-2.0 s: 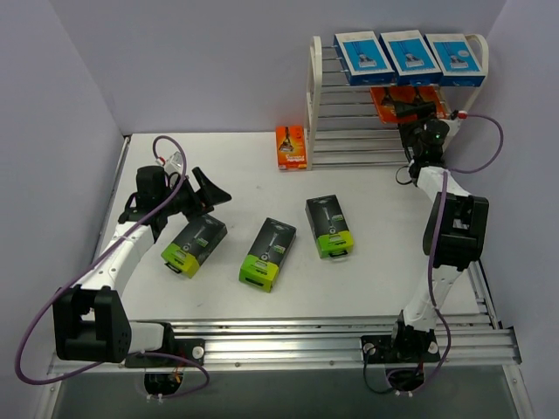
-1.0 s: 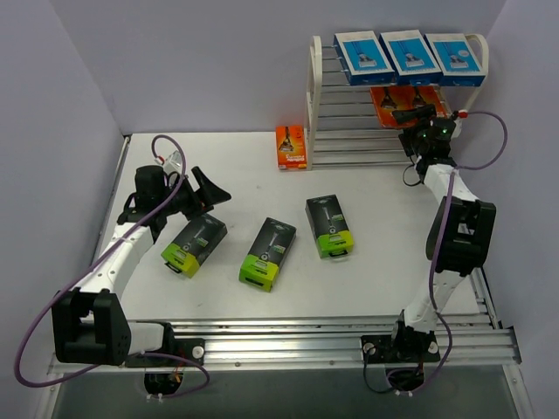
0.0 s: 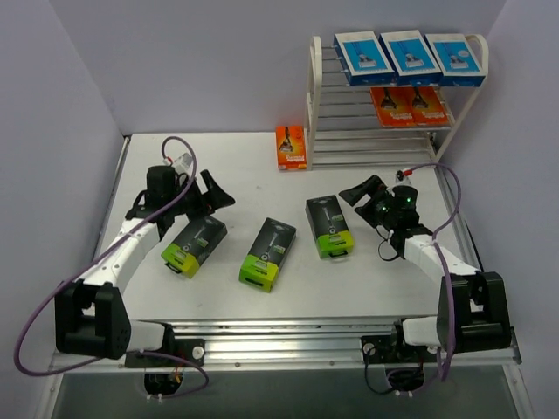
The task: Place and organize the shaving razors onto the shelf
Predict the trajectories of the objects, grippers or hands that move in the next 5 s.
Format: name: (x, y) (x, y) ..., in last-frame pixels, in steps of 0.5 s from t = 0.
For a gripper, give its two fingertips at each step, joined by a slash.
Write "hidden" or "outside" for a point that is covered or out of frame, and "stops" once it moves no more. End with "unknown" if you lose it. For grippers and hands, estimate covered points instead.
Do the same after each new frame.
orange razor box: (291, 148) (291, 148) (291, 148) (291, 148) (291, 148) (291, 148) (290, 149) (276, 162) (258, 180) (247, 195) (242, 201)
robot's left gripper: (215, 209)/(234, 200) (242, 196)/(257, 182) (274, 173)/(280, 165) (282, 175)/(287, 166) (280, 175)/(284, 167) (279, 168)/(283, 161) (281, 167)/(281, 167) (267, 177)/(267, 177) (241, 199)/(241, 199) (235, 208)/(235, 208) (233, 220)/(233, 220)
robot's right gripper: (342, 192)/(357, 207) (340, 205)/(355, 211) (334, 211)/(347, 215) (337, 210)/(350, 215) (342, 208)/(354, 214) (344, 208)/(356, 214) (345, 208)/(356, 215) (340, 210)/(351, 216) (293, 224)/(302, 231) (263, 232)/(274, 246) (244, 212)/(250, 229)

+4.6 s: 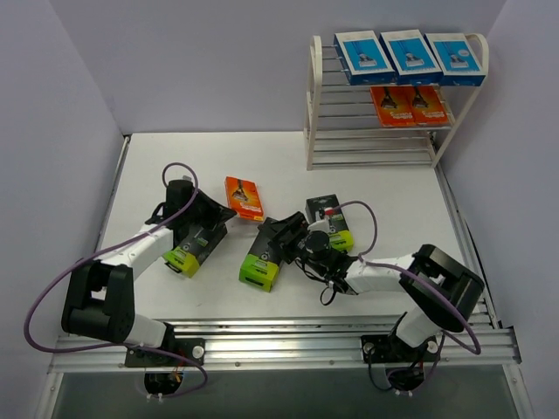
orange razor box: (244, 199) (242, 202) (239, 204) (236, 207) (233, 210) (232, 211) (232, 208) (233, 202) (232, 199) (225, 206) (220, 207)
robot's left gripper: (235, 213)/(235, 213) (232, 220)/(232, 220) (230, 215)/(230, 215) (230, 213)/(230, 213) (227, 219)/(227, 219) (228, 222)/(228, 222) (228, 227)/(228, 227) (212, 231)/(227, 214) (201, 219)/(211, 200) (207, 221)/(214, 202) (205, 218)/(209, 207)
robot's right gripper: (260, 227)/(269, 242) (243, 214)/(249, 231) (239, 214)/(242, 232) (240, 208)/(242, 226) (241, 207)/(241, 221) (240, 211)/(241, 222) (239, 215)/(240, 222) (244, 205)/(245, 212) (244, 204)/(245, 210) (236, 211)/(238, 216) (234, 216)/(235, 221)

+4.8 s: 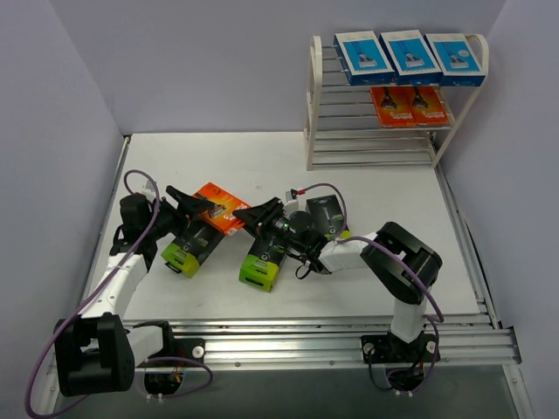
orange razor box: (222, 209) (217, 206) (212, 203) (207, 200) (206, 198) (225, 185) (272, 181) (329, 177) (357, 160) (363, 133) (361, 114)
robot's left gripper: (205, 221)/(212, 203) (206, 213)/(207, 207) (197, 205)/(199, 200) (193, 202)/(194, 196) (190, 199)/(192, 193) (189, 208)/(195, 193) (189, 207)/(198, 187) (201, 201)/(209, 181) (215, 193)/(232, 182) (210, 194)/(229, 184) (210, 198)/(228, 186)
robot's right gripper: (233, 213)/(235, 218) (235, 222)/(236, 228) (230, 213)/(231, 224) (219, 216)/(221, 226) (217, 218)/(218, 224) (231, 213)/(232, 219) (273, 205)/(273, 210) (340, 194)/(340, 199) (357, 187)/(358, 193) (361, 154)/(362, 160) (357, 133)/(358, 139)

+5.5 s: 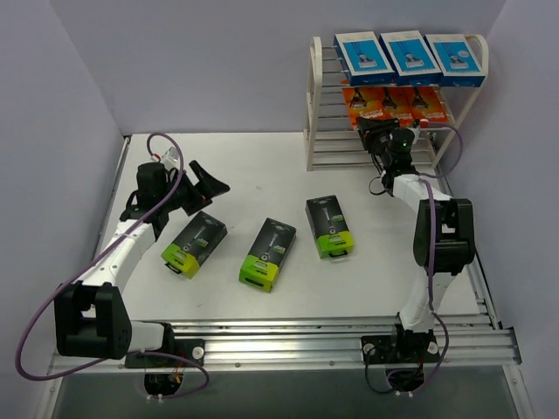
orange razor box: (364, 104) (365, 103) (361, 98) (353, 97) (353, 100) (351, 103) (351, 103) (352, 103) (356, 105) (363, 104) (362, 105)
robot's right gripper: (359, 119)/(359, 125) (358, 116)/(358, 122) (352, 114)/(352, 120) (347, 113)/(347, 119) (347, 110)/(345, 122) (347, 107)/(345, 122) (346, 115)/(345, 123) (347, 118)/(346, 124) (353, 118)/(351, 124) (360, 117)/(358, 124) (363, 109)/(359, 125)

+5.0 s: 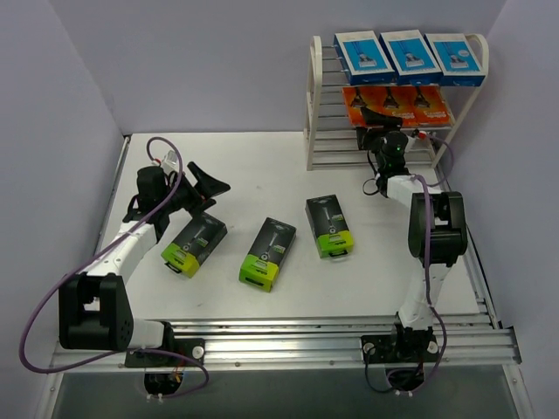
robot's right gripper: (363, 109)/(359, 125) (363, 104)/(359, 127) (358, 99)/(358, 128) (356, 101)/(358, 130) (355, 99)/(358, 129) (352, 101)/(356, 130) (351, 101)/(355, 130) (349, 116)/(355, 144) (351, 129)/(359, 155) (335, 190)/(356, 205) (340, 227)/(367, 239)

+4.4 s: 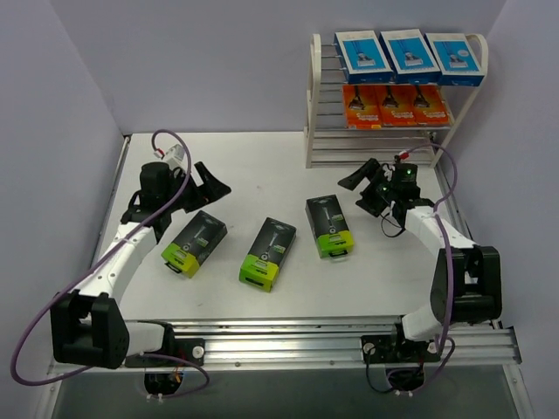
black and green razor box: (329, 227) (329, 227) (329, 227) (329, 227) (329, 227) (329, 227) (326, 221) (324, 218) (333, 221) (344, 221) (359, 217)
robot's left gripper: (209, 197)/(229, 189) (210, 200)/(231, 194) (208, 202)/(227, 194) (207, 201)/(226, 193) (207, 200)/(225, 192) (207, 200)/(226, 193) (209, 203)/(228, 195) (210, 203)/(228, 195) (211, 202)/(230, 195) (214, 167)/(232, 157) (215, 179)/(232, 169)
robot's right gripper: (339, 182)/(356, 202) (335, 214)/(361, 223) (343, 237)/(365, 251) (333, 242)/(349, 259) (327, 238)/(338, 256) (332, 240)/(337, 257) (331, 238)/(333, 250) (332, 237)/(333, 243) (346, 238)/(348, 243) (359, 235)/(361, 240) (383, 228)/(384, 233)

